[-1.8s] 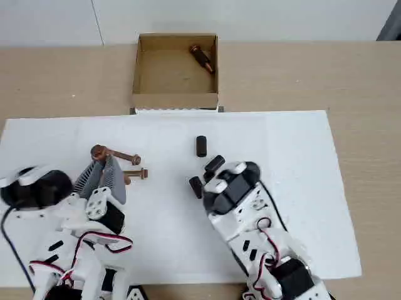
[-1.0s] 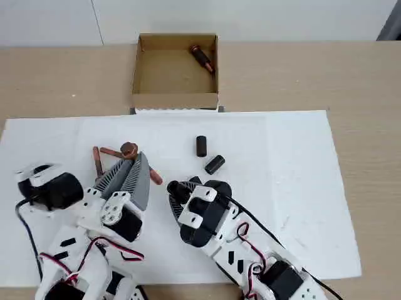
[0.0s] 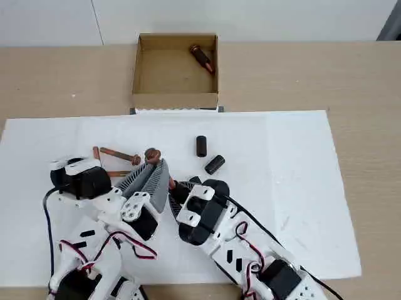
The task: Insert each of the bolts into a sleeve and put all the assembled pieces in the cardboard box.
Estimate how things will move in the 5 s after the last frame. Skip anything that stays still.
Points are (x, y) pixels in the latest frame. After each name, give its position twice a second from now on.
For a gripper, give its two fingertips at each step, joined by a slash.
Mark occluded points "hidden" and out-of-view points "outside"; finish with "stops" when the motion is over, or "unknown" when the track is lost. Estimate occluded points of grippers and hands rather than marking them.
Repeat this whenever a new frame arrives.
copper bolt: (164, 172) (169, 180) (175, 188) (180, 193) (192, 185) (219, 177) hidden (206, 73) (194, 64) (196, 68) hidden
black sleeve: (180, 193) (181, 193) (182, 193) (181, 193) (191, 182) (216, 173) (218, 142) (209, 86) (194, 64) hidden hidden
left gripper: (150, 163)/(164, 159) (154, 169)/(170, 167) (156, 173)/(176, 173) (155, 171)/(182, 174) (135, 160)/(140, 159) (105, 164)/(112, 163) (108, 163)/(115, 162) (112, 163)/(118, 163) (115, 164)/(121, 164) stops
right gripper: (170, 194)/(184, 182) (171, 194)/(184, 181) (172, 194)/(184, 180) (174, 194)/(187, 180) (180, 184)/(194, 171) (206, 175)/(221, 167) (208, 143)/(224, 136) (201, 91)/(216, 84) (189, 69)/(202, 63) (190, 71)/(202, 66) (190, 73)/(210, 65)

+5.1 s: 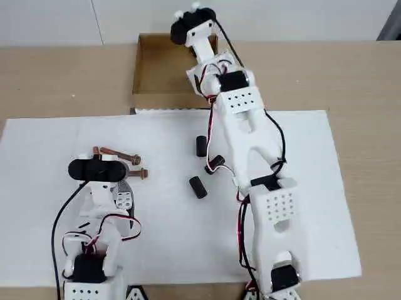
black sleeve: hidden (200, 89) hidden hidden (177, 83) (178, 85) (175, 89) (166, 93) stops
right gripper: (190, 73)/(211, 64) (195, 71)/(214, 64) (188, 67)/(206, 60) (184, 76)/(202, 55) (181, 78)/(200, 54) (184, 77)/(204, 57) (189, 92)/(209, 82) (195, 125)/(214, 123) (186, 141)/(206, 139) (189, 144)/(206, 141) (194, 136)/(207, 134)

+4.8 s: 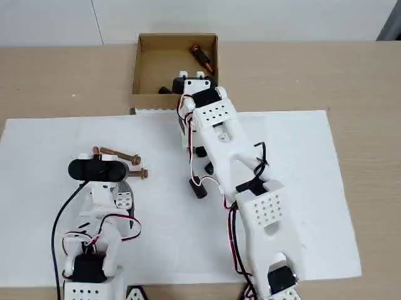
black sleeve: (200, 148) hidden (259, 136) (266, 158) (270, 179) (268, 185) (267, 181) stops
left gripper: (115, 164)/(122, 164) (115, 164)/(122, 164) (113, 164)/(120, 163) (105, 166)/(112, 165) (96, 164)/(104, 164) (101, 155)/(110, 164) (111, 157)/(120, 175) (117, 159)/(124, 178) (123, 161)/(128, 178) (128, 166)/(131, 178) (132, 165)/(133, 173)
right gripper: (192, 145)/(206, 142) (196, 123)/(210, 122) (229, 131)/(244, 130) (255, 162)/(274, 163) (259, 180)/(278, 184) (258, 186)/(277, 190) (257, 182)/(275, 186) stops

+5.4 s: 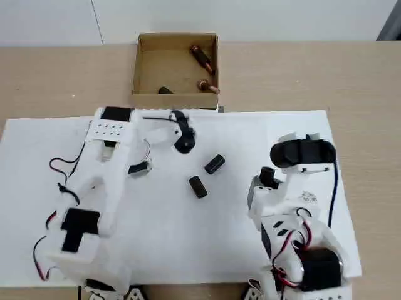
black sleeve: (266, 176) (274, 178) hidden hidden hidden (193, 188) (192, 189) (192, 189) (194, 187) hidden (191, 184)
copper bolt: hidden (155, 145) (144, 158) (149, 163) (160, 166) (169, 169) (174, 169) (177, 167) (183, 173) (192, 186) (192, 187)
left gripper: (134, 161)/(136, 169) (152, 139)/(160, 147) (144, 148)/(156, 151) (144, 153)/(157, 153) (147, 155)/(161, 152) (150, 158)/(166, 152) (156, 158)/(172, 153) (160, 155)/(176, 151) (167, 162)/(182, 158) (177, 175)/(192, 175) (171, 170)/(193, 176)
right gripper: (256, 178)/(275, 181) (263, 179)/(282, 179) (263, 185)/(282, 183) (239, 189)/(257, 184) (209, 192)/(225, 183) (184, 194)/(199, 181) (183, 194)/(198, 180) (184, 194)/(199, 180) stops

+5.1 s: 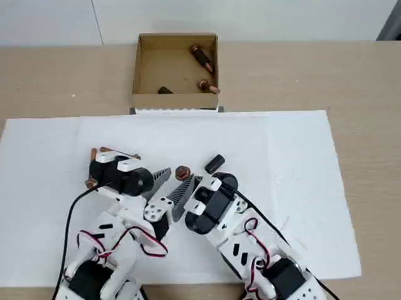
black sleeve: (191, 184) (197, 184) (208, 180) (220, 172) (219, 142) (212, 87) (203, 65) hidden hidden hidden hidden
copper bolt: (192, 186) (198, 186) (209, 182) (221, 175) (220, 144) (219, 103) hidden hidden hidden hidden hidden
left gripper: (170, 168)/(194, 175) (163, 166)/(176, 170) (144, 164)/(150, 165) (122, 163)/(128, 163) stops
right gripper: (186, 191)/(200, 178) (190, 189)/(205, 177) (199, 184)/(215, 174) (210, 176)/(226, 168) (210, 147)/(226, 139) (205, 93)/(219, 86) (193, 72)/(205, 64) (187, 74)/(197, 65) (184, 76)/(190, 58) (184, 80)/(192, 59) (188, 84)/(203, 69)

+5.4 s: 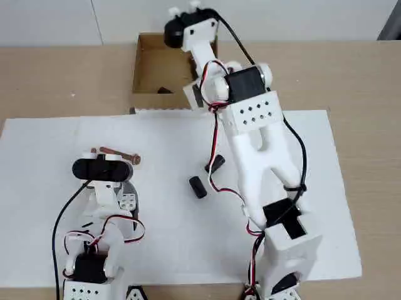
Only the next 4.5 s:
right gripper: (191, 88)/(211, 77) (206, 122)/(224, 118) (203, 168)/(220, 163) (192, 184)/(209, 177) (191, 185)/(208, 178) (188, 189)/(205, 180) (188, 191)/(204, 182) (191, 190)/(204, 183) (208, 183)/(220, 177) (234, 171)/(247, 167)

